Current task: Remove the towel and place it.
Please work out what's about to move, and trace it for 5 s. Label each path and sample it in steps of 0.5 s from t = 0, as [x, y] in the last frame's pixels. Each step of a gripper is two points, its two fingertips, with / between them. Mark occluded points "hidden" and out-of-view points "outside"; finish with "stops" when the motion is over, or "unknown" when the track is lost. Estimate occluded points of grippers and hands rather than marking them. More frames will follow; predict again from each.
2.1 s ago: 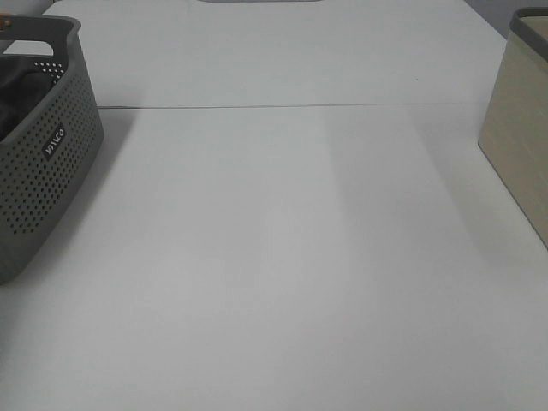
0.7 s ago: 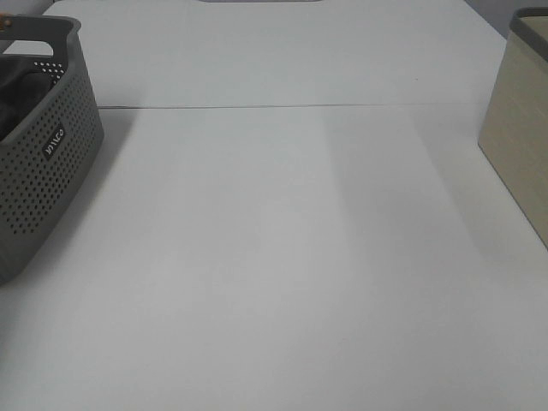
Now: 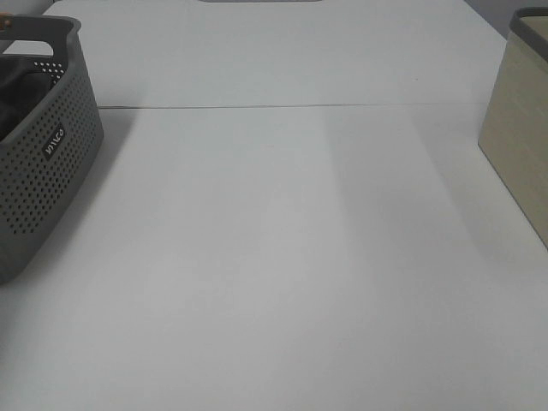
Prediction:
dark grey towel: [17, 92] [17, 92] [17, 92] [24, 74] [96, 73] [165, 63] [210, 62] [222, 65] [227, 76] [228, 90] [275, 89]
right gripper: outside outside outside outside outside [470, 108]/[507, 76] [359, 117]/[406, 79] [301, 123]/[347, 92] [302, 97]/[336, 78] [313, 134]/[336, 119] [384, 84]/[390, 70]

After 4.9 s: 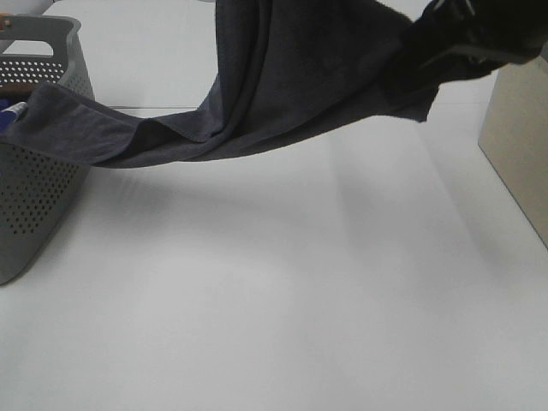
dark grey towel: [265, 80] [302, 111] [329, 106] [295, 84] [279, 76] [260, 68] [275, 68] [282, 72] [274, 79] [260, 65] [256, 60]

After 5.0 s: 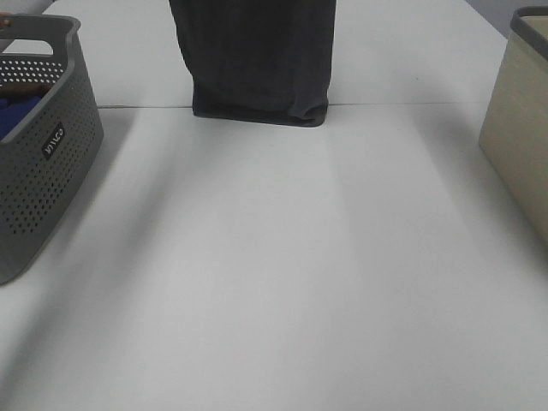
dark grey towel: [256, 60] [270, 62] [245, 72] [251, 79] [253, 91] [275, 144] [288, 224] [281, 290] stops
left gripper: outside outside outside outside [89, 54]/[98, 46] [86, 158]/[97, 146] [99, 307]/[113, 295] outside outside outside outside
right gripper: outside outside outside outside outside [453, 85]/[463, 96] [492, 211]/[500, 226] [506, 341]/[515, 358] [493, 392]/[505, 406] outside outside

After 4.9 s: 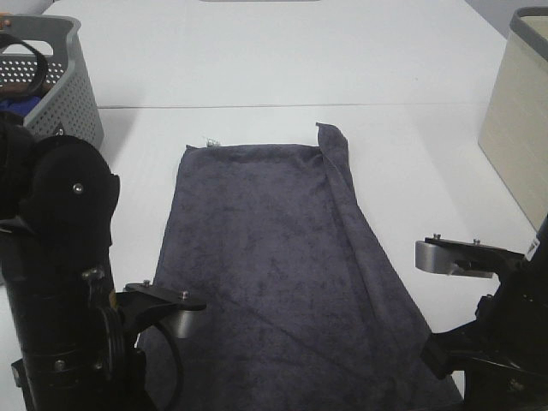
left gripper: outside outside outside outside [131, 121]/[185, 121] [146, 132]/[197, 130] [163, 146]/[211, 142] [177, 157]/[222, 151] stops
right gripper: outside outside [440, 406]/[498, 397] [435, 256]/[491, 253] [430, 106]/[483, 109] [399, 100]/[447, 106] [365, 116]/[407, 124] [333, 129]/[370, 139] [309, 132]/[345, 141] [320, 137]/[358, 140] [333, 139]/[370, 144]

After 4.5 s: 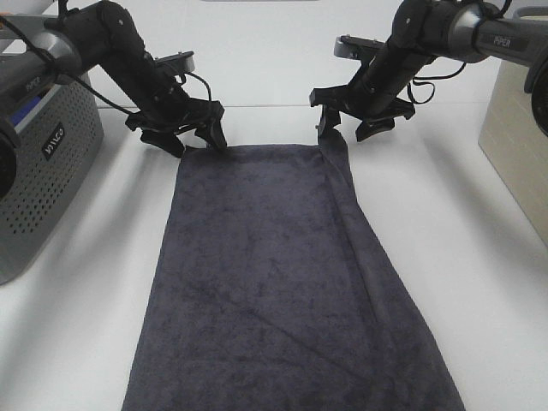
left gripper: [181, 157]/[224, 151] [181, 157]/[224, 151] [181, 157]/[224, 151] [182, 157]/[225, 151] [183, 157]/[226, 151] [184, 157]/[227, 152] [185, 158]/[227, 151] [192, 157]/[234, 149] [204, 157]/[243, 151] [217, 158]/[252, 156] [218, 158]/[253, 157]
right gripper: [321, 137]/[359, 140] [334, 139]/[371, 145] [347, 142]/[384, 149] [353, 143]/[392, 153] [335, 137]/[385, 155] [331, 130]/[379, 149] [314, 130]/[361, 149] [305, 131]/[354, 148] [308, 132]/[356, 146] [310, 134]/[356, 144] [329, 145]/[353, 148]

